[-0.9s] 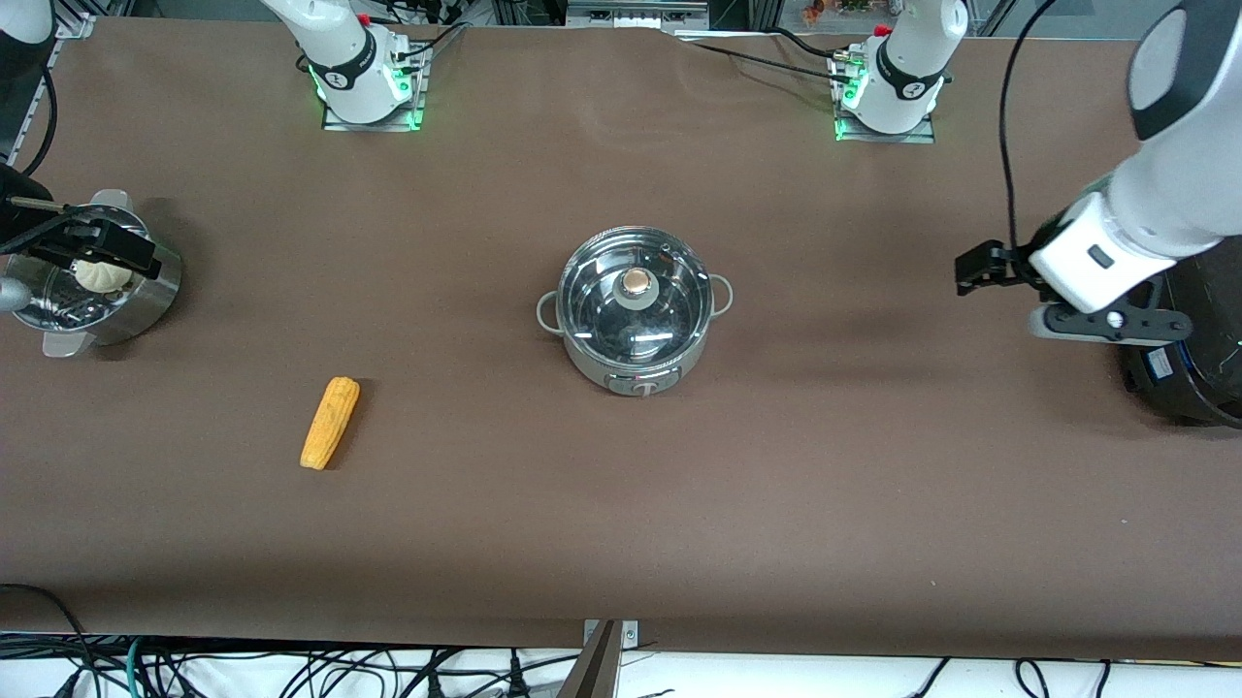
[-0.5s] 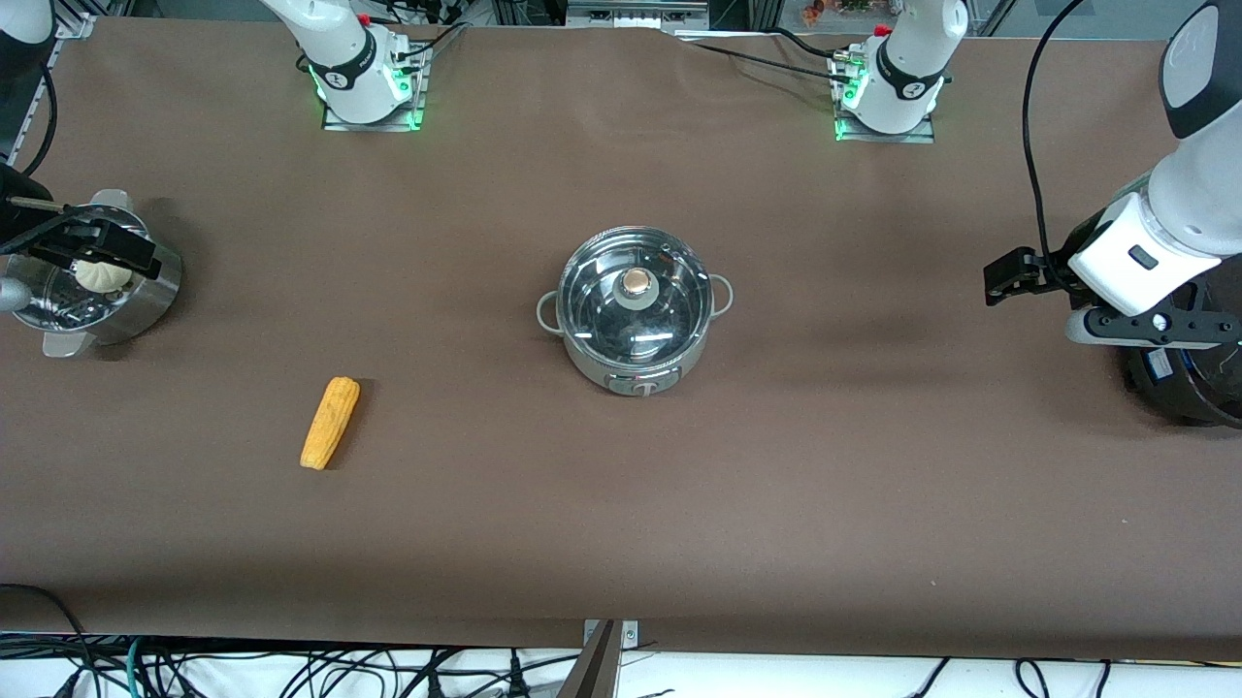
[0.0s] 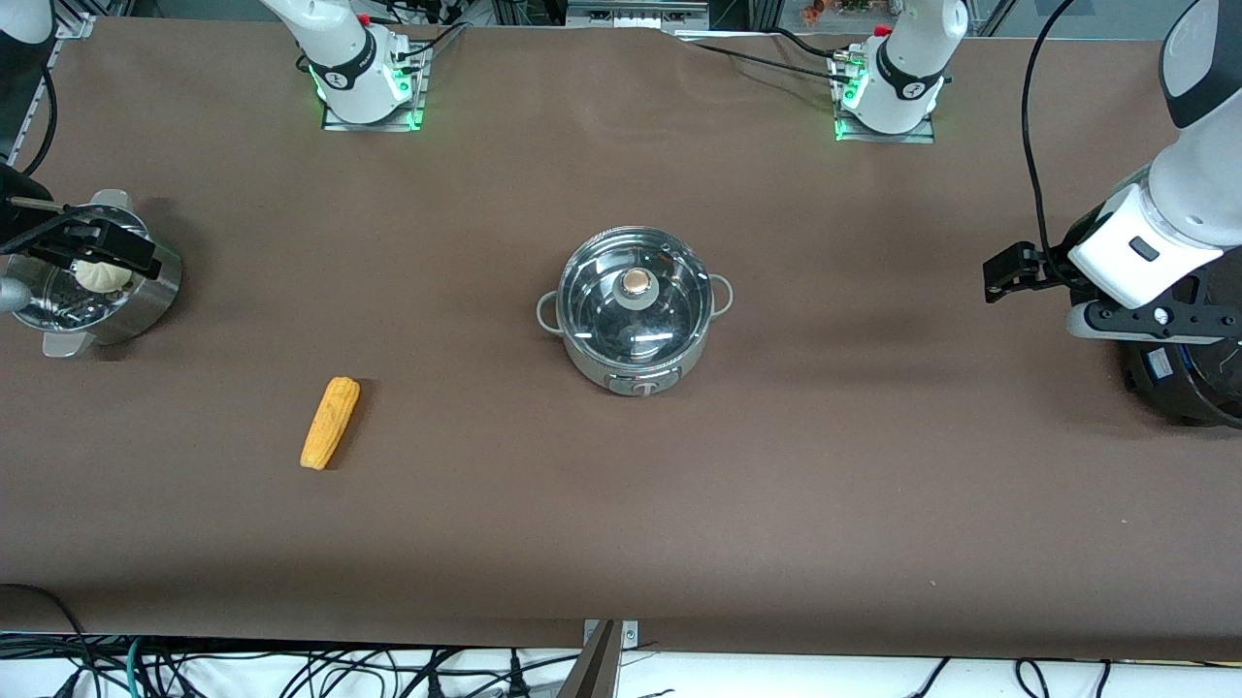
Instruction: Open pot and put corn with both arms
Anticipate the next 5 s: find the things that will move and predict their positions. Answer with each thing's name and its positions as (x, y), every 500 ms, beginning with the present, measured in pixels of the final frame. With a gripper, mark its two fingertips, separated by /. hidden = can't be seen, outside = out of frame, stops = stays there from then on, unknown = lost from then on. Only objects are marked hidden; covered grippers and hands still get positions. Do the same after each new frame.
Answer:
yellow corn cob: (330, 423) (330, 423) (330, 423) (330, 423) (330, 423) (330, 423) (330, 423) (330, 423) (330, 423) (381, 386) (440, 343)
glass pot lid with knob: (635, 295) (635, 295) (635, 295) (635, 295) (635, 295) (635, 295) (635, 295) (635, 295) (635, 295) (739, 323) (860, 355)
robot's left gripper: (990, 294)/(1069, 298) (990, 294)/(1069, 298) (987, 293)/(1066, 298) (986, 293)/(1065, 298) (979, 291)/(1058, 297) (885, 274)/(961, 288) (655, 285)/(719, 288) (616, 297)/(675, 298) (608, 285)/(657, 288) (643, 287)/(675, 287) (851, 332)/(887, 339)
robot's right gripper: (73, 262)/(152, 272) (73, 262)/(152, 272) (72, 262)/(152, 272) (72, 262)/(152, 272) (72, 262)/(152, 272) (119, 292)/(192, 300) (245, 384)/(301, 389) (297, 418)/(346, 424) (320, 422)/(343, 424) (326, 413)/(349, 415) (404, 351)/(423, 352)

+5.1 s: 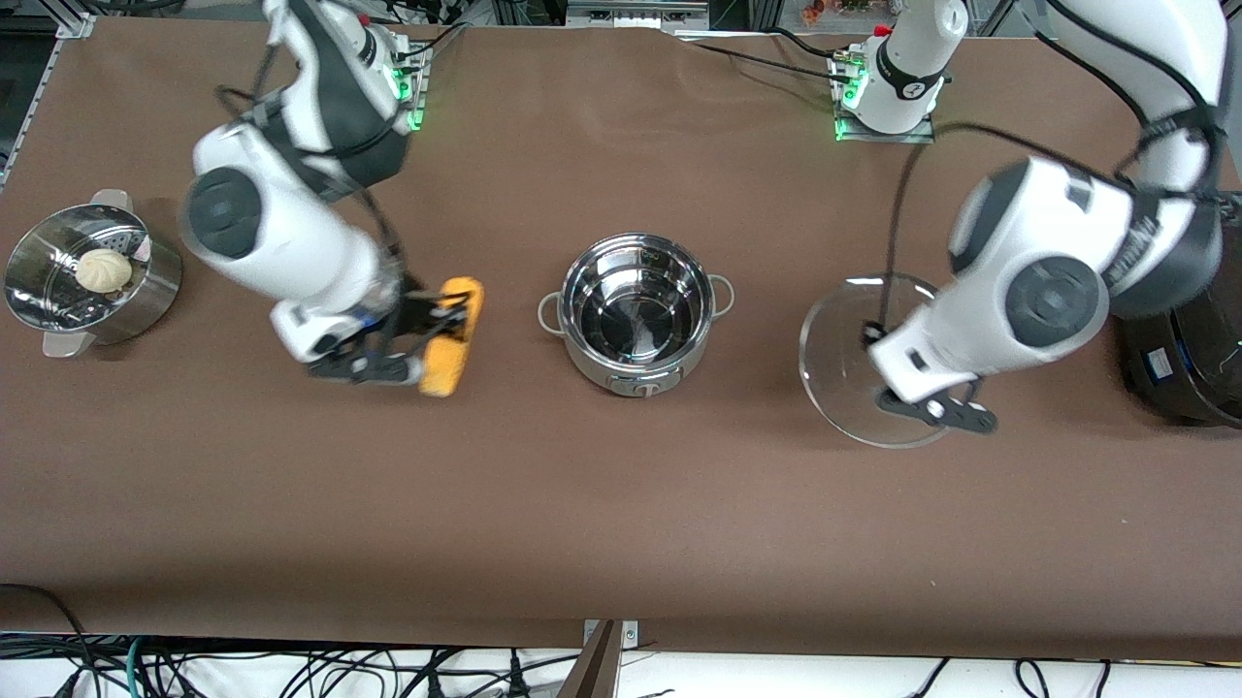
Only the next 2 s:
yellow corn cob: (450, 335) (535, 329) (620, 323) (640, 318) (645, 313)
glass pot lid with knob: (881, 361) (878, 377) (874, 392) stops
robot's left gripper: (881, 353)/(916, 361) (872, 383)/(903, 394) (938, 288)/(1016, 307) (1024, 303)/(1106, 314) (1024, 297)/(1107, 306)
robot's right gripper: (443, 335)/(463, 336) (611, 299)/(629, 300) (625, 314)/(644, 315) (572, 314)/(630, 320) (273, 372)/(340, 384)

